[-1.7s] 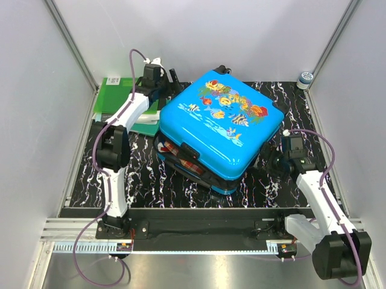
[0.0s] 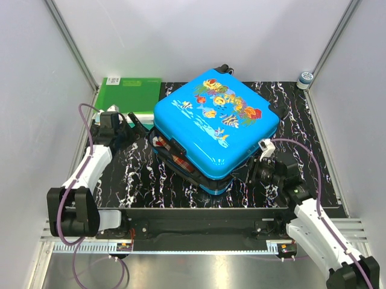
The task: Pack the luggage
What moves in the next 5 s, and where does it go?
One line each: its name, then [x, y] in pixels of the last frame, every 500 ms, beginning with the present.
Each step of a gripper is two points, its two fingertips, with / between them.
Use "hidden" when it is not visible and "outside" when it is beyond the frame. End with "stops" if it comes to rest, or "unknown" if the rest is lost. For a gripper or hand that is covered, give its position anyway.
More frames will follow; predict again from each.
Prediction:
right gripper: [239, 168]/[234, 177] [236, 172]/[234, 177] [237, 173]/[235, 178] [234, 173]/[233, 177] [231, 176]/[230, 179] [230, 176]/[230, 179] [230, 176]/[230, 179] [228, 177]/[228, 180] [227, 180]/[226, 183] [225, 182]/[224, 185] [211, 184]/[211, 187]

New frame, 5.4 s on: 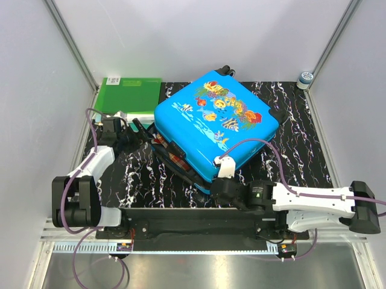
blue fish-print suitcase: [215, 130] [214, 131] [210, 129] [211, 129] [212, 130] [215, 130] [216, 132] [217, 133] [221, 135] [232, 140] [238, 143]
left gripper: [135, 120]/[151, 139] [135, 122]/[151, 141] [134, 124]/[149, 143] [136, 128]/[149, 142] [145, 133]/[151, 141] [150, 137]/[154, 144] [153, 141]/[156, 147] [154, 144]/[157, 149] [158, 146]/[161, 151] [166, 149]/[168, 155] [170, 148]/[173, 157]
right gripper: [200, 185]/[198, 188] [187, 179]/[185, 182] [175, 175]/[174, 178] [176, 175]/[174, 178] [180, 178]/[178, 180] [184, 180]/[182, 182] [184, 180]/[182, 182] [182, 179]/[180, 181] [181, 177]/[179, 179] [183, 174]/[181, 176] [186, 173]/[184, 175]

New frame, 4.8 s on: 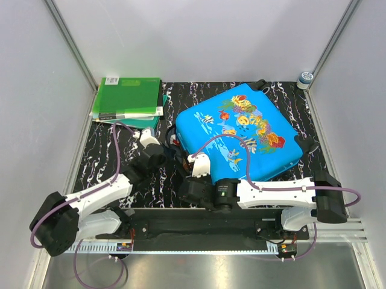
left gripper: [171, 151]/[173, 157] [170, 146]/[174, 157] [167, 137]/[174, 157] [164, 128]/[173, 149] [162, 126]/[171, 145] [161, 129]/[169, 145] [162, 134]/[168, 146] [162, 139]/[166, 148] [159, 137]/[167, 150] [163, 131]/[171, 151] [168, 146]/[178, 162]
right gripper: [185, 173]/[183, 175] [187, 173]/[185, 175] [188, 172]/[186, 175] [189, 172]/[186, 175] [188, 172]/[186, 174] [184, 168]/[182, 171] [177, 160]/[174, 163] [169, 152]/[167, 155] [199, 128]/[194, 144] [238, 109]/[233, 131] [276, 122]/[274, 137]

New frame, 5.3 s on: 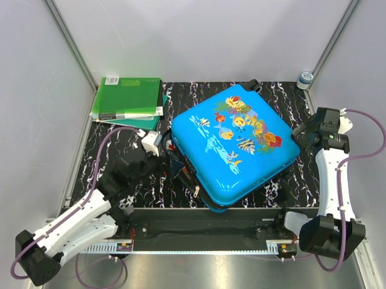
left gripper: [171, 154]/[181, 168] [178, 164]/[186, 180] [186, 175]/[192, 192] [190, 181]/[195, 197] [191, 183]/[196, 197] [193, 184]/[196, 197] [193, 185]/[198, 198] [194, 186]/[200, 198] [196, 188]/[201, 196] [198, 190]/[201, 193] [195, 189]/[197, 192]
right gripper: [296, 129]/[295, 140] [293, 129]/[293, 138] [291, 128]/[292, 137] [288, 129]/[290, 137] stops

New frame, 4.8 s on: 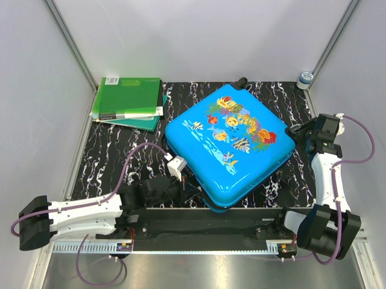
left gripper: [198, 189]/[200, 191] [192, 190]/[194, 192] [188, 186]/[189, 188] [182, 180]/[183, 182] [170, 171]/[171, 174] [163, 168]/[164, 171] [176, 173]/[177, 177] [181, 177]/[182, 181] [181, 178]/[182, 181] [176, 172]/[177, 174] [168, 163]/[169, 165]
right gripper: [288, 129]/[290, 136] [288, 134]/[291, 141] [287, 138]/[290, 145] stops

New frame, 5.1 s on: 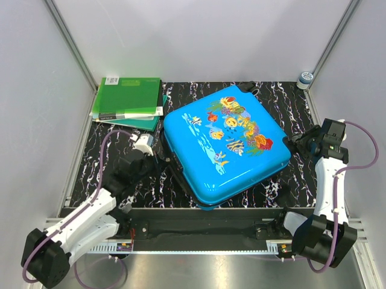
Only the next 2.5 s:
blue fish-print suitcase: [226, 145] [221, 143] [219, 141] [217, 139] [217, 136] [219, 133]
left gripper: [166, 161]/[168, 164] [160, 152]/[161, 154] [157, 144]/[159, 146] [156, 137]/[157, 139] [156, 133]/[157, 136] [159, 138]/[160, 140]
right gripper: [286, 139]/[289, 147] [282, 142]/[285, 150] [279, 143]/[282, 151] [276, 142]/[279, 151] [276, 138]/[279, 146] [279, 126]/[283, 134]

